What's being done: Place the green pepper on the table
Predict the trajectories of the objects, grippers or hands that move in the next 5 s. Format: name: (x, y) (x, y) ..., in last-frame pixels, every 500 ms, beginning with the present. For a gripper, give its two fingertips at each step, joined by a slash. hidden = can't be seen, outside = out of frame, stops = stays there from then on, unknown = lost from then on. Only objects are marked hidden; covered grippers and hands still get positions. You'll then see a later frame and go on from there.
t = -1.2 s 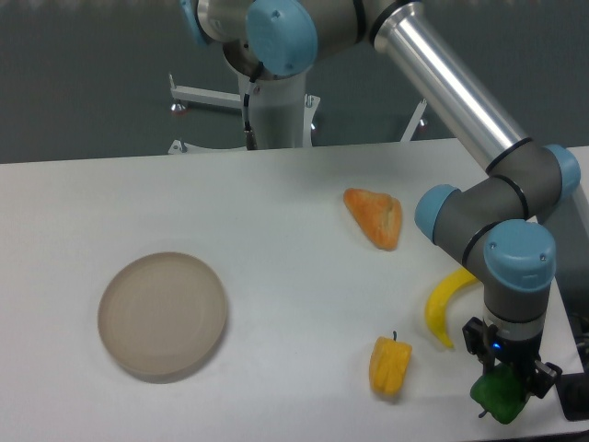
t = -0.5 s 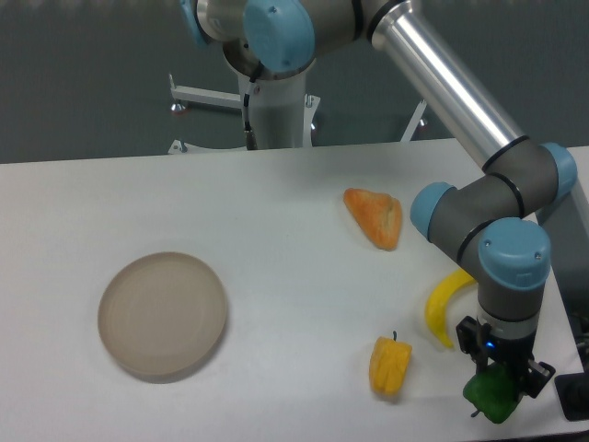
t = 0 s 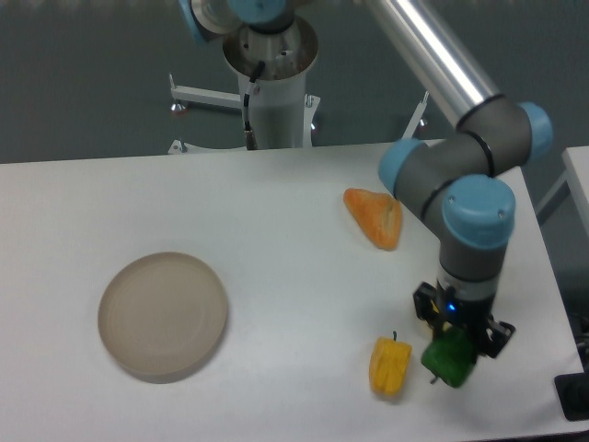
green pepper: (450, 358) (392, 296) (342, 273) (307, 263) (296, 265) stops
gripper: (467, 356)/(447, 345) (410, 298)/(392, 288) (357, 269)/(344, 256) (315, 264)/(303, 251) (309, 266)/(296, 253) (306, 268)/(294, 255) (307, 269)/(293, 255) (308, 270)/(293, 255) (320, 277)/(288, 244) (340, 281)/(304, 248) (416, 299)/(372, 268)

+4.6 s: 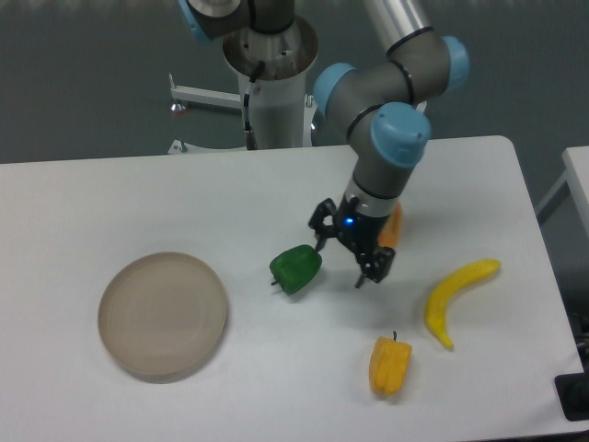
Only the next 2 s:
gripper: (356, 283)/(319, 250) (431, 303)/(386, 273) (493, 309)/(446, 279) (500, 312)/(452, 283) (496, 317)/(448, 287)

